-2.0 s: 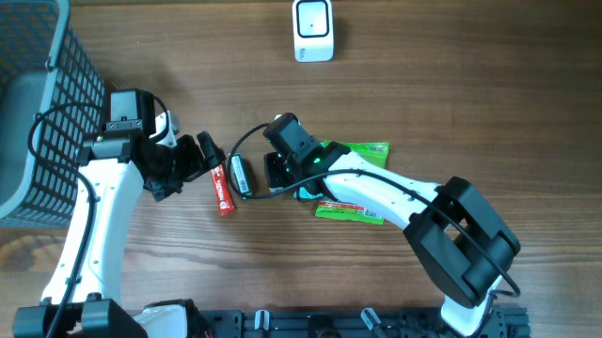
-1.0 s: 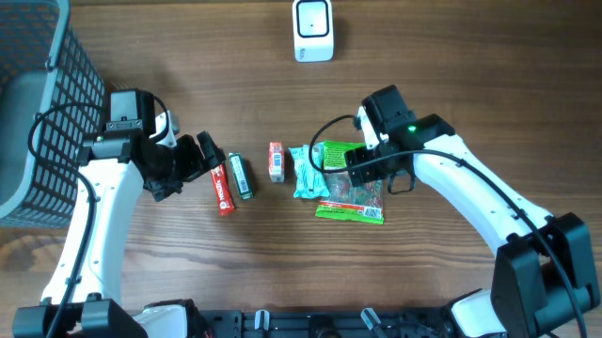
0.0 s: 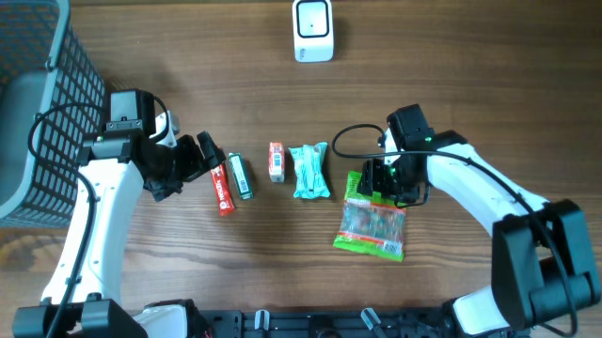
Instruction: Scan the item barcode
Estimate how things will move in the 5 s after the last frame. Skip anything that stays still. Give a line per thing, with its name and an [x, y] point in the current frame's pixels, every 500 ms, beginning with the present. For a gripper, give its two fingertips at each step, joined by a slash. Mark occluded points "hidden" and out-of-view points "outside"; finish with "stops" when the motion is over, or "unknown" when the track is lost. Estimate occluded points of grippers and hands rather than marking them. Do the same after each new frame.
green snack bag: [373, 217] [381, 214] [389, 211] [397, 208] [395, 206] [390, 205] [387, 187] [391, 183] [391, 176] [391, 167] [393, 131]
right gripper: [367, 169]/[364, 192] [373, 170]/[372, 195] [380, 170]/[380, 197] [387, 171]/[388, 200] [384, 190]/[385, 218] [395, 198]/[390, 226] [390, 198]/[381, 224] [393, 173]/[390, 197] [390, 166]/[387, 193] [392, 162]/[388, 185] [402, 142]/[402, 152]

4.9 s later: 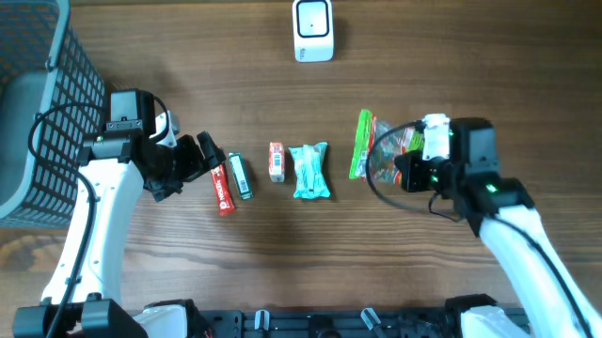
green snack bag: [391, 147] [401, 67] [329, 6] [320, 3] [313, 1] [299, 5] [369, 0] [484, 115] stops
teal packet: [309, 170] [309, 170] [309, 170] [309, 170] [309, 170] [309, 170] [309, 170] [309, 170] [309, 170] [309, 170] [339, 163]
right gripper: [400, 158]/[400, 167] [412, 79]/[413, 89] [325, 9]/[335, 9] [319, 7]/[328, 7] [312, 3]/[321, 3] [309, 11]/[317, 11] outside [462, 94]/[462, 121] [339, 116]/[346, 146] [327, 144]/[329, 173] [344, 158]/[345, 181]

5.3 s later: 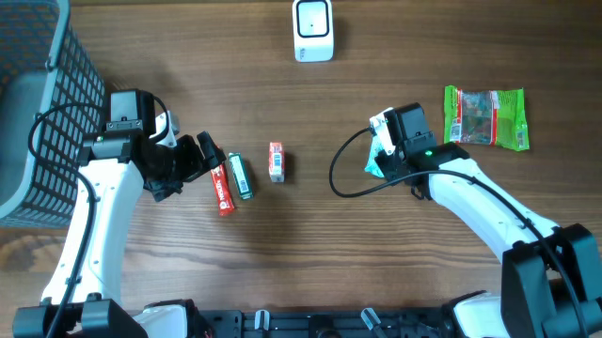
right gripper: [379, 155]/[386, 170] [390, 138]/[392, 161] [386, 147]/[388, 170] [382, 157]/[383, 180] [381, 151]/[382, 175] [382, 134]/[382, 159] [379, 129]/[379, 155] [372, 141]/[372, 167] [371, 151]/[372, 178] [372, 151]/[376, 179] [360, 158]/[369, 184]

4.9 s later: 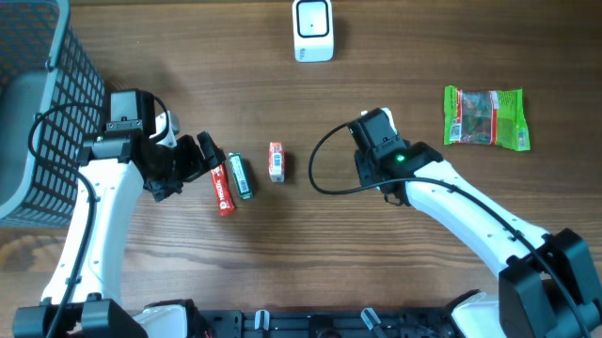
teal packet: [385, 162] [382, 160] [371, 152] [330, 117] [315, 81] [317, 43] [318, 23] [328, 13] [368, 28] [461, 145] [476, 171]
right gripper: [360, 157]/[369, 184] [360, 161]/[369, 183] [354, 157]/[363, 174] [328, 120]/[333, 132] [319, 83]/[322, 92] [320, 47]/[323, 54] [321, 28]/[324, 34] [321, 23]/[324, 29] outside [436, 127]/[444, 140] [404, 113]/[403, 141]

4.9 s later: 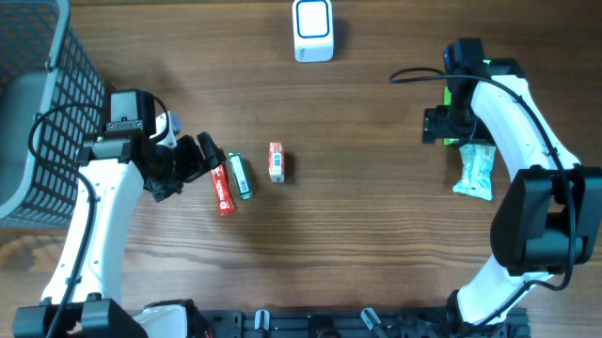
small red and white box: [277, 161] [277, 161] [277, 161] [299, 161] [368, 168] [368, 168] [368, 168] [367, 168] [361, 150] [347, 108] [299, 37]
right gripper: [428, 112]/[427, 140] [307, 118]/[307, 146] [252, 148]/[256, 178] [285, 144]/[290, 170] [333, 131]/[339, 157] [325, 149]/[331, 174] [334, 159]/[342, 180] [337, 163]/[346, 183] [339, 145]/[346, 162] [342, 100]/[345, 112] [302, 30]/[303, 38]

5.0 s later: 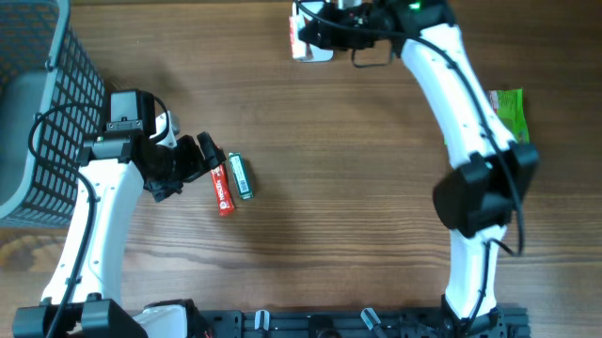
small red and white box: [299, 37] [308, 24] [311, 23] [404, 92] [442, 147] [418, 170] [430, 170] [448, 171] stops
left gripper: [220, 160]/[199, 175] [220, 160]/[199, 175] [220, 160]/[199, 175] [220, 160]/[199, 175] [220, 160]/[199, 175] [220, 160]/[199, 175] [220, 160]/[199, 175] [220, 160]/[199, 175] [220, 160]/[199, 175] [176, 161]/[155, 181] [165, 161]/[144, 183]
right gripper: [302, 30]/[303, 38] [310, 20]/[313, 26] [315, 19]/[318, 26] [393, 79]/[403, 87] [427, 118]/[436, 134] [391, 128]/[394, 157] [372, 138]/[376, 168] [347, 149]/[351, 177] [259, 179]/[270, 206] [234, 186]/[249, 212] [232, 185]/[245, 210]

